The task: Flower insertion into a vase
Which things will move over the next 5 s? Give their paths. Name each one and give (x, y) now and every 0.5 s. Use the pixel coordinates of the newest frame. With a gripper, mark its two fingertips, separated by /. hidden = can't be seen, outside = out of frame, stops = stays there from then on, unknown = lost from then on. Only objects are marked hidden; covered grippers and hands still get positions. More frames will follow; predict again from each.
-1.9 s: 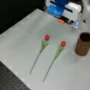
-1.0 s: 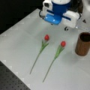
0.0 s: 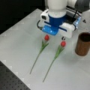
gripper: (51, 34)/(62, 39) (51, 39)/(62, 44) (51, 43)/(62, 48) (51, 43)/(62, 48) (51, 43)/(62, 48) (53, 44)/(64, 49) (55, 49)/(65, 54) (53, 53)/(63, 58) (52, 57)/(62, 62) (51, 58)/(61, 63) (52, 59)/(57, 62)

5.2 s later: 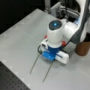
red tulip with green stem: (55, 59) (55, 59) (55, 52) (57, 41) (59, 30) (60, 25) (60, 26) (61, 26) (62, 25) (66, 24) (73, 23)
gripper: (53, 59)/(55, 61) (54, 59)/(55, 60) (55, 53)/(56, 53) (55, 41)/(55, 41) (57, 31)/(58, 31) (60, 26)/(60, 26) (60, 26)/(61, 26) (60, 26)/(61, 26) (61, 26)/(62, 26) (66, 24)/(66, 24) (72, 24)/(73, 24)

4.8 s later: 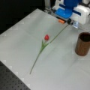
red tulip with green stem: (70, 23) (79, 23) (88, 21) hidden hidden hidden hidden (88, 23) (88, 24) (88, 26) (88, 28)
gripper: (69, 24)/(70, 24) (79, 23)/(80, 23) outside outside outside outside outside outside outside outside outside

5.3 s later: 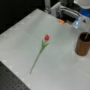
red tulip with green stem: (88, 30) (88, 30) (88, 28) (88, 28) (88, 29) (88, 30) (88, 31) (88, 33) stops
gripper: outside outside outside outside outside (88, 29)/(88, 29) (88, 31)/(88, 31) (83, 27)/outside (72, 21)/(82, 28) (62, 20)/(72, 27) (51, 21)/(61, 27)

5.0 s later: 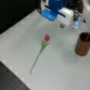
gripper: (51, 21)/(61, 27) (45, 28)/(55, 34) (40, 32)/(50, 38) (35, 36)/(45, 42) (32, 39)/(42, 45) (32, 45)/(41, 51) (33, 47)/(42, 52) (35, 50)/(43, 55) (34, 50)/(43, 56) (35, 51)/(43, 56) (38, 55)/(41, 56)

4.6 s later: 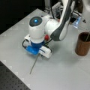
red tulip with green stem: (40, 52) (40, 52) (40, 52) (40, 48) (40, 44) (41, 41) (43, 38) (48, 35) (56, 31) (67, 28) (80, 27)
gripper: (35, 52)/(43, 56) (38, 55)/(41, 56) (39, 55)/(39, 55) (39, 52)/(39, 52) (39, 48)/(39, 48) (40, 42)/(40, 42) (42, 40)/(42, 41) (47, 37)/(47, 37) (55, 34)/(56, 34) (65, 30)/(65, 30) (79, 29)/(79, 29)

